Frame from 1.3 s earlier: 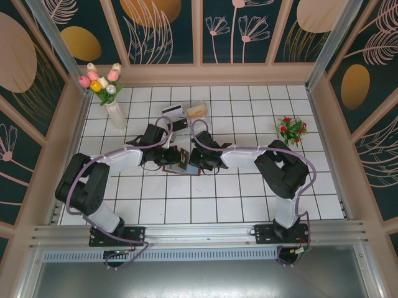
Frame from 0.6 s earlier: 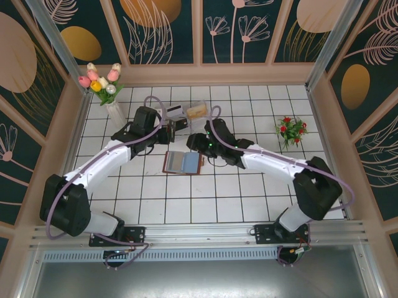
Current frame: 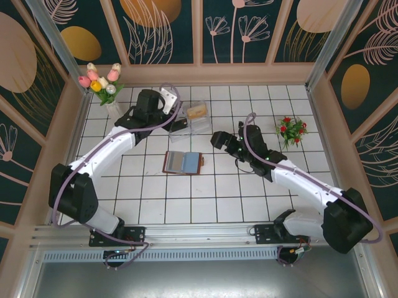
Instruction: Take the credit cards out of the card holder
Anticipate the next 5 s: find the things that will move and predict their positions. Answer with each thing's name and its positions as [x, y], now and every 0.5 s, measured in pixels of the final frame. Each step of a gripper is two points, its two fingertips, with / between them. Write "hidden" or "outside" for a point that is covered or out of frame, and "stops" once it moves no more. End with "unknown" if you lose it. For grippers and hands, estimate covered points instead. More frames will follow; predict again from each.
robot's left gripper: [175, 113]/[175, 113] [182, 124]/[183, 124] [178, 123]/[178, 123] [176, 123]/[177, 123] [177, 123]/[177, 124] [180, 125]/[180, 125] [177, 122]/[179, 126] [170, 107]/[177, 113] [140, 122]/[159, 122] [135, 139]/[155, 132] [156, 153]/[171, 148]
robot's right gripper: [214, 136]/[231, 141] [220, 137]/[237, 143] [219, 138]/[236, 144] [218, 140]/[236, 147] [217, 141]/[235, 147] [216, 142]/[234, 148] [216, 142]/[234, 148] [204, 145]/[221, 149] [179, 150]/[192, 152] [178, 157]/[191, 158] [186, 157]/[195, 159]

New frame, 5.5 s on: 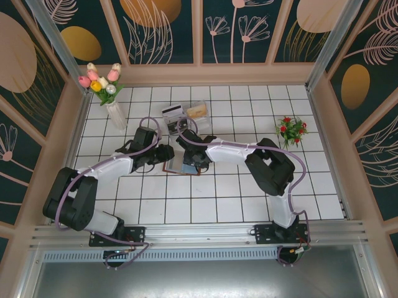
brown card holder: [182, 163] [182, 163] [182, 163] [182, 163] [182, 163] [182, 163] [182, 163] [184, 163] [187, 164] [190, 164] [191, 164]
gold credit card: [175, 161] [175, 161] [175, 161] [175, 161] [175, 161] [175, 161] [176, 161] [178, 162] [181, 162] stops
robot's left gripper: [168, 155]/[174, 153] [170, 159]/[175, 158] [169, 162]/[174, 160] [169, 162]/[174, 161] [168, 162]/[173, 161] [170, 162]/[173, 161] [172, 163]/[176, 162] [173, 163]/[177, 162] [174, 163]/[177, 162] [177, 163]/[178, 163] [178, 164]/[179, 164]
robot's right gripper: [188, 158]/[196, 159] [188, 158]/[196, 159] [188, 158]/[196, 159] [188, 158]/[196, 159] [188, 158]/[196, 159] [188, 158]/[196, 159] [187, 157]/[195, 159] [189, 158]/[197, 159] [182, 145]/[188, 146] [180, 150]/[182, 151] [180, 152]/[181, 152]

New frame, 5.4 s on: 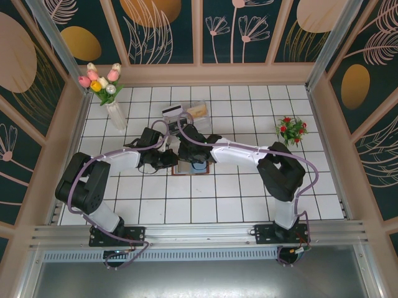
robot's left gripper: [178, 163]/[179, 163] [187, 162]/[190, 161] [194, 162]/[197, 162] [194, 161]/[195, 161] [185, 151]/[186, 151] [181, 160]/[182, 160] [177, 162]/[178, 162] stops
robot's right gripper: [182, 153]/[184, 153] [193, 151]/[196, 152] [197, 148]/[201, 149] [199, 154]/[199, 154] [199, 159]/[200, 160] [193, 157]/[196, 157] [188, 156]/[190, 156] [186, 158]/[190, 159] stops

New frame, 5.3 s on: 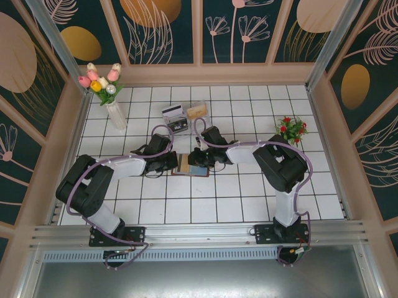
gold credit card: [183, 163] [184, 163] [185, 163] [186, 163] [187, 163] [187, 163] [190, 162] [194, 156] [202, 149] [212, 143] [212, 137]
robot's left gripper: [177, 163]/[177, 163] [176, 163]/[177, 163] [176, 163]/[176, 163] [177, 160]/[177, 160] [182, 164]/[182, 164] [181, 166]/[181, 165] [179, 166]/[182, 165] [177, 164]/[182, 162] [172, 144]/[188, 142] [178, 130]/[195, 136] [191, 125]/[203, 139]
robot's right gripper: [187, 161]/[190, 161] [188, 160]/[189, 160] [190, 160]/[191, 160] [190, 160]/[193, 160] [190, 159]/[193, 160] [189, 159]/[192, 160] [194, 160]/[194, 160] [196, 154]/[196, 154] [207, 143]/[207, 144] [216, 140]/[216, 141] [219, 133]/[219, 134]

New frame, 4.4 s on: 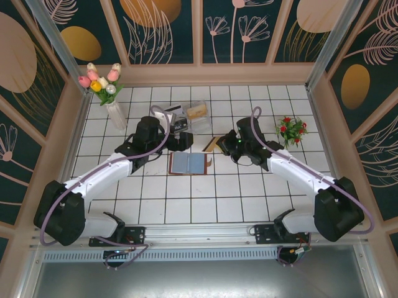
gold credit card: [212, 145] [213, 138] [212, 133] [212, 132] [211, 131] [203, 125] [191, 114] [197, 107] [197, 109] stops
robot's left gripper: [176, 133]/[193, 136] [189, 125]/[202, 138] [205, 123]/[211, 138] [210, 128]/[213, 142] [212, 133]/[213, 136] [211, 130]/[211, 130] [190, 106]/[190, 106] [194, 104]/[195, 104] [196, 106]/[196, 106] [196, 106]/[196, 106] [197, 109]/[197, 109]
robot's right gripper: [216, 141]/[216, 142] [219, 135]/[219, 135] [218, 128]/[218, 129] [218, 128]/[219, 129] [217, 128]/[218, 128] [220, 117]/[225, 133] [236, 111]/[247, 126] [237, 125]/[249, 137] [237, 127]/[248, 140] stops

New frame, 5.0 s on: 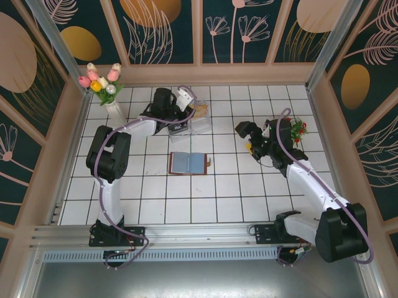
robot's left gripper: [197, 109]/[198, 109] [197, 108]/[197, 109] [194, 108]/[196, 110] [187, 97]/[193, 102] [148, 98]/[170, 97] [147, 140]/[165, 135] [171, 158]/[178, 155] [175, 165]/[180, 162] [173, 166]/[179, 164] [175, 166]/[179, 165] [179, 166]/[182, 165]
robot's right gripper: [236, 127]/[247, 141] [236, 126]/[245, 140] [235, 125]/[245, 139] [232, 127]/[243, 140] [199, 134]/[212, 139] [186, 154]/[197, 156] [191, 159]/[200, 161] stops

